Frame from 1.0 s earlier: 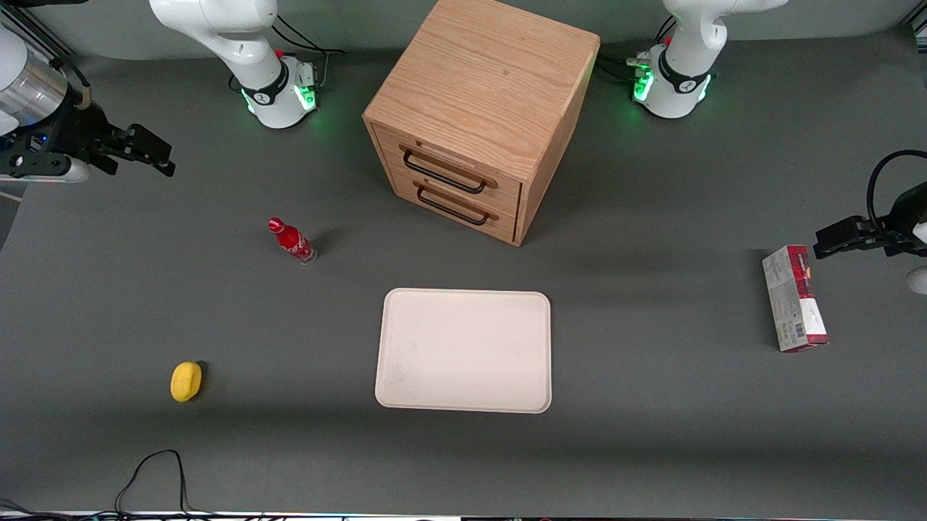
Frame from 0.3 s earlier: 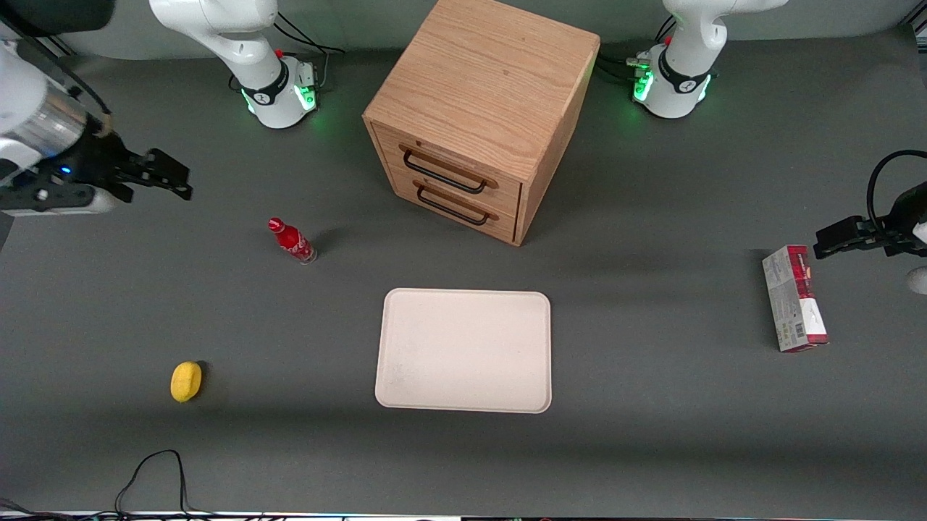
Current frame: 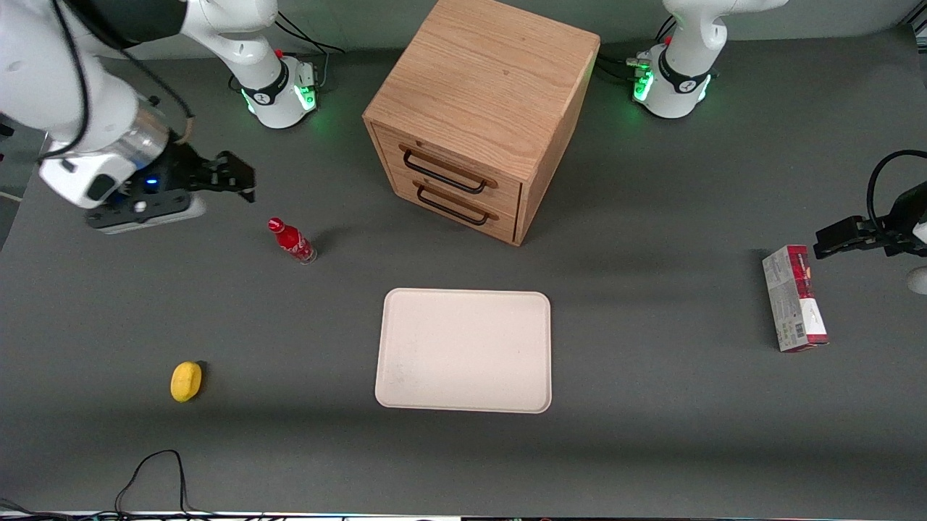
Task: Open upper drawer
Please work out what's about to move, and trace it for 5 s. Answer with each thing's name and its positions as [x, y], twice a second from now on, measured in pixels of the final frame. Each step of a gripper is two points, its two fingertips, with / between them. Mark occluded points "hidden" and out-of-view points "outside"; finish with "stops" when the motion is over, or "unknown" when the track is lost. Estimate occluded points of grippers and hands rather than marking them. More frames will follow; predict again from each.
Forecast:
wooden upper drawer with black handle: [474, 120] [474, 120] [474, 120] [474, 120] [474, 120] [472, 122] [461, 143] [443, 177] [429, 202] [419, 219] [417, 223]
gripper: [195, 209]/[250, 198] [301, 195]/[346, 157] [394, 188]/[417, 139] [422, 193]/[440, 147] [424, 209]/[442, 168] [427, 219]/[444, 178] [417, 252]/[435, 211] [390, 293]/[411, 251] [366, 317]/[388, 274] [348, 344]/[372, 301] [338, 351]/[364, 307]

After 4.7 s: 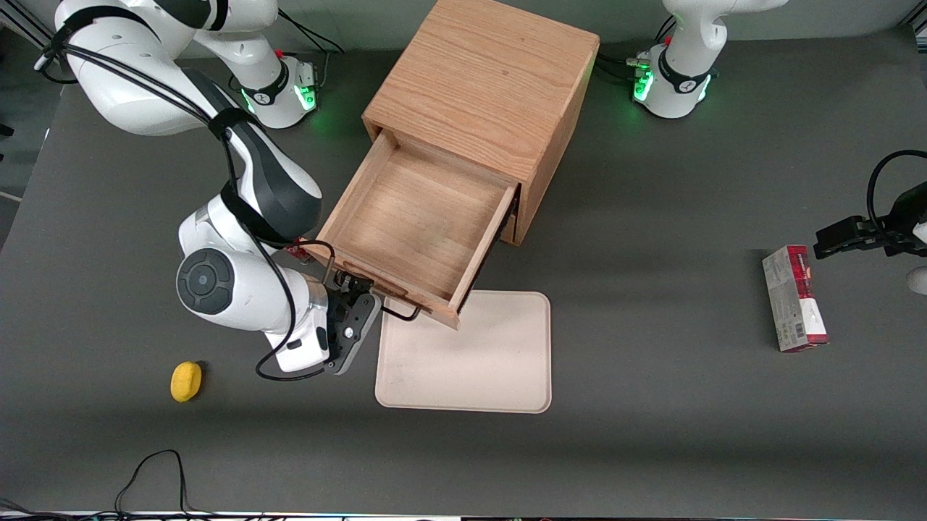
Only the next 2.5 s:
gripper: [348, 345]/[372, 302] [321, 352]/[350, 306] [227, 322]/[273, 284] [124, 231]/[181, 224] [122, 188]/[177, 184] [128, 187]/[181, 189]

